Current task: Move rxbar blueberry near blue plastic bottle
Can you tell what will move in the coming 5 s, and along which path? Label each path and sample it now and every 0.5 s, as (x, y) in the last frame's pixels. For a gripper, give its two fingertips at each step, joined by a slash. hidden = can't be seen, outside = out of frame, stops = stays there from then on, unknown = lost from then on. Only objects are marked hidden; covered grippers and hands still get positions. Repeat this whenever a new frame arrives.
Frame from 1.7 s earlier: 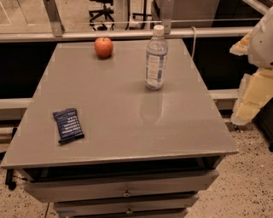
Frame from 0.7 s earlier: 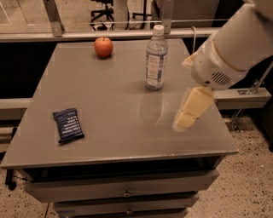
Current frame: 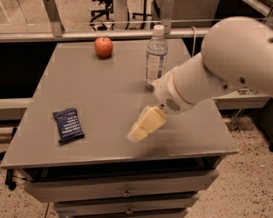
dark blue rxbar: (68, 126) (68, 126) (68, 126) (68, 126) (68, 126) (68, 126) (68, 126) (68, 126) (68, 124) (69, 119) (72, 111)
robot gripper: (132, 139)/(153, 83) (130, 136)/(152, 81) (118, 137)/(141, 83) (100, 140)/(123, 87) (83, 143)/(105, 92) (71, 138)/(99, 91) (66, 140)/(97, 95) (63, 143)/(96, 98) (63, 139)/(91, 102) (64, 133)/(85, 105) (70, 123)/(81, 108)

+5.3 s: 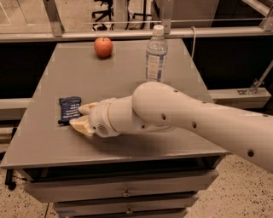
robot gripper: (71, 123)/(80, 109) (71, 122)/(78, 111) (71, 122)/(76, 113) (71, 122)/(74, 116) (70, 123)/(72, 118) (69, 122)/(71, 118) (61, 123)/(72, 104) (59, 130)/(82, 81) (60, 134)/(86, 78) (61, 133)/(86, 80) (60, 127)/(83, 82)

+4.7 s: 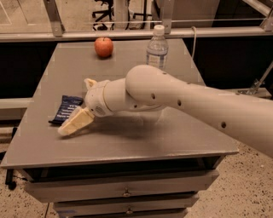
dark blue rxbar: (66, 110) (66, 110) (68, 109) (70, 107) (70, 108) (70, 108) (70, 108) (70, 108) (71, 106) (74, 107) (75, 109)
robot gripper: (61, 132)/(86, 81) (59, 125)/(82, 83) (59, 118)/(78, 88) (61, 113)/(74, 93) (64, 108)/(73, 94) (67, 105)/(72, 95) (67, 105)/(72, 95) (67, 105)/(71, 97) (66, 103)/(69, 98) (61, 96)/(64, 92) (54, 78)/(57, 74)

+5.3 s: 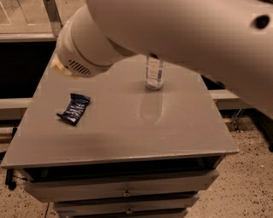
dark blue rxbar: (75, 109) (75, 109) (75, 109) (75, 109) (75, 109) (75, 109) (75, 109) (75, 109) (74, 110) (76, 108) (84, 101)
robot gripper: (51, 66)/(54, 62) (47, 64)/(50, 59) (40, 89)/(58, 55) (36, 116)/(70, 55) (43, 121)/(77, 63) (49, 125)/(83, 70) (57, 128)/(88, 75) (58, 127)/(85, 82) (58, 118)/(76, 93) (60, 115)/(74, 95) (67, 108)/(74, 96)

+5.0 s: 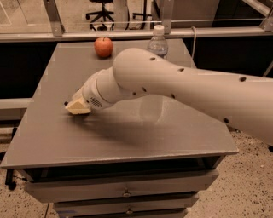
dark blue rxbar: (84, 101) (95, 87) (112, 78) (129, 91) (144, 99) (156, 98) (161, 98) (170, 80) (176, 65) (178, 58) (179, 62)
robot gripper: (67, 108)/(74, 96) (78, 91)/(85, 81) (94, 82)/(102, 72) (115, 84)/(122, 74) (135, 87)/(141, 78) (148, 88)/(154, 80) (155, 86)/(161, 78) (160, 73)/(166, 65) (166, 57)/(171, 49) (169, 47)/(174, 39) (170, 51)/(176, 43)

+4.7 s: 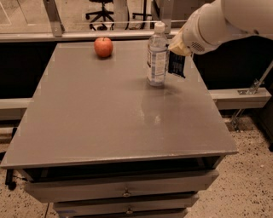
dark blue rxbar: (177, 60) (180, 63) (182, 68) (184, 75) (186, 76) (184, 77) (172, 83) (161, 87) (160, 89) (159, 91) (158, 92)
clear plastic bottle with blue label: (157, 56) (158, 56) (158, 56) (158, 56) (158, 56) (158, 56) (158, 56) (150, 55) (148, 56) stops
robot gripper: (168, 48)/(174, 40) (171, 53)/(176, 44) (174, 57)/(180, 49) (176, 65)/(182, 58) (177, 71)/(182, 63) (172, 75)/(177, 68) (160, 81)/(165, 74) (148, 87)/(153, 80) (148, 92)/(152, 85) (147, 109)/(163, 73) (158, 109)/(187, 61)

